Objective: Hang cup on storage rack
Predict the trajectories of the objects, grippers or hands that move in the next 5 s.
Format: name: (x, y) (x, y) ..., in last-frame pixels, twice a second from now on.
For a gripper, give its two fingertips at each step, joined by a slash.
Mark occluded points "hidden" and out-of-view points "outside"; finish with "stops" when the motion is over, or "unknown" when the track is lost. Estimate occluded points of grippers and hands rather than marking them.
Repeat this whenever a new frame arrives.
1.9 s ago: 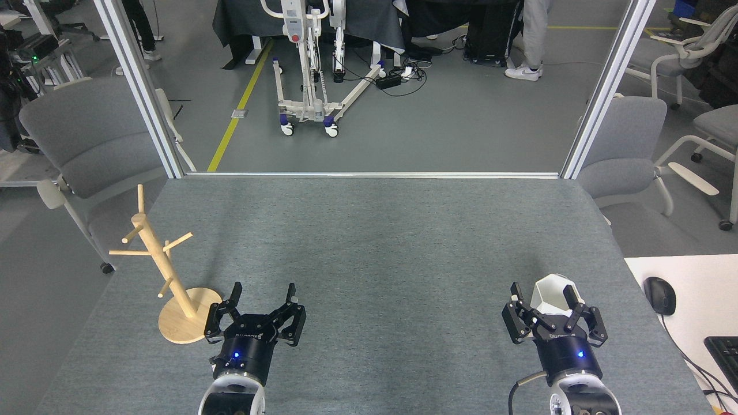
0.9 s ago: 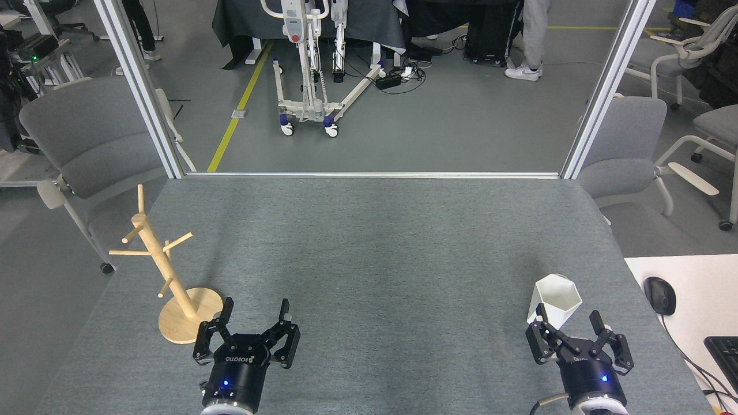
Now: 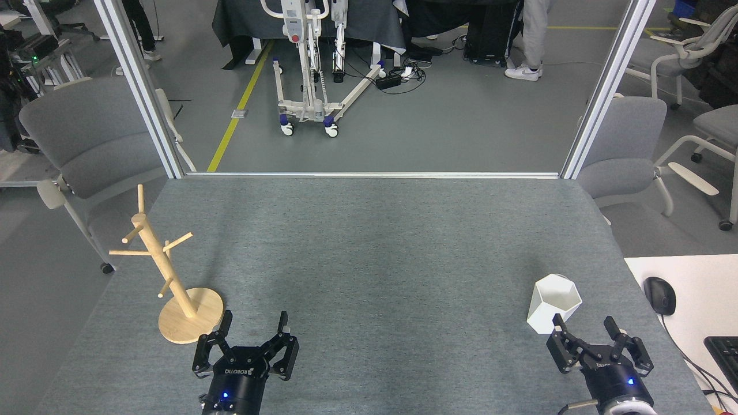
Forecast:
robot's right gripper: (606, 321)/(558, 319) (595, 316)/(550, 316) (584, 311)/(540, 311) (580, 308)/(536, 308) (580, 306)/(537, 306) (580, 303)/(537, 303) (578, 297)/(536, 297) (573, 296)/(531, 295) (571, 295)/(530, 294) (568, 291)/(527, 292) (565, 284)/(528, 284)

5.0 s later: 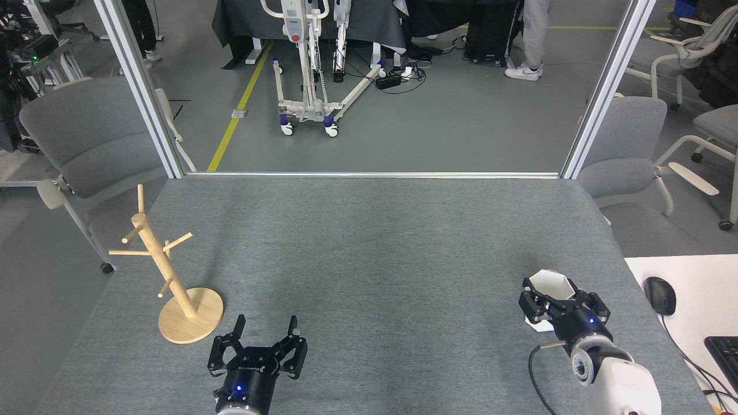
white hexagonal cup: (548, 301) (546, 300) (544, 300) (540, 299) (567, 250) (543, 230) (482, 239) (448, 256) (433, 262) (422, 267) (416, 270)
robot's left gripper: (247, 314)/(294, 316) (248, 314)/(295, 315) (250, 311)/(297, 313) (251, 309)/(299, 311) (260, 303)/(308, 308) (327, 310)/(375, 332) (382, 283)/(424, 315) (403, 267)/(441, 301) (410, 267)/(446, 300) (409, 260)/(446, 289) (431, 276)/(431, 276)
robot's right gripper: (564, 284)/(528, 284) (564, 282)/(525, 283) (560, 286)/(525, 287) (539, 284)/(531, 284) (569, 233)/(560, 233) (558, 211)/(549, 209) (490, 222)/(482, 220) (454, 244)/(446, 243) (439, 251)/(431, 249) (432, 253)/(425, 251) (420, 259)/(411, 258)

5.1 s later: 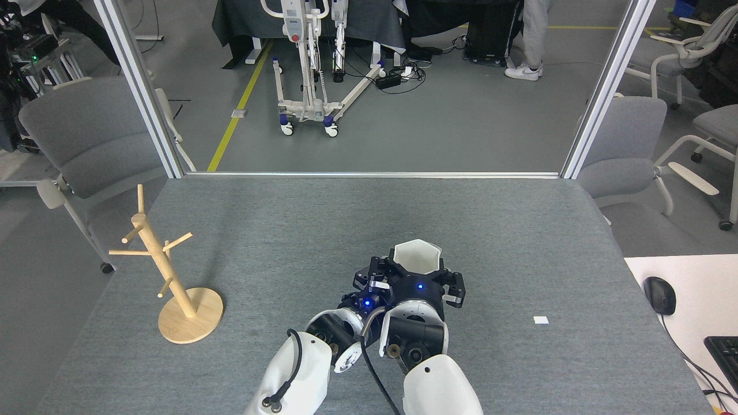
white hexagonal cup: (415, 271) (413, 274) (393, 292) (336, 326) (234, 352) (121, 348) (61, 316) (66, 290) (83, 275) (102, 271) (118, 274)
robot's left gripper: (431, 276)/(431, 276) (430, 278)/(430, 278) (419, 310)/(419, 310) (348, 325)/(348, 325) (274, 357)/(274, 357) (130, 349)/(130, 349) (79, 313)/(79, 313) (79, 285)/(79, 285) (102, 272)/(102, 272) (116, 270)/(116, 270) (120, 270)/(143, 275)
robot's right gripper: (429, 262)/(402, 257) (437, 269)/(387, 261) (438, 227)/(386, 218) (541, 189)/(486, 177) (595, 275)/(544, 272) (581, 318)/(530, 318) (575, 295)/(524, 295) (569, 295)/(518, 295) (565, 293)/(515, 295) stops

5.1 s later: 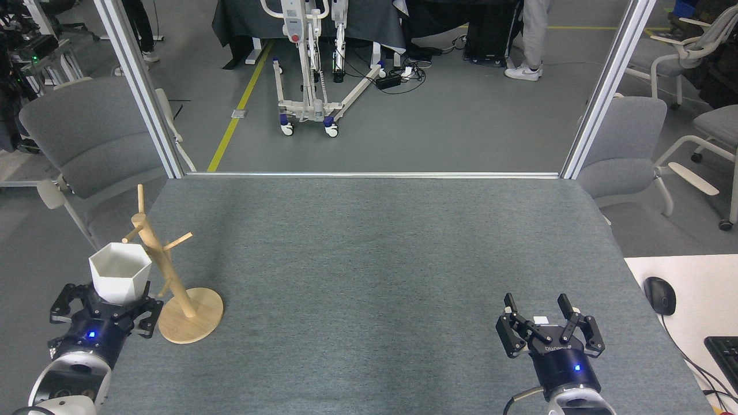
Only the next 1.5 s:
white hexagonal cup: (121, 274) (131, 280) stops
robot's left gripper: (110, 272)/(151, 281) (111, 276)/(162, 286) (135, 298)/(184, 307) (177, 309)/(223, 315)

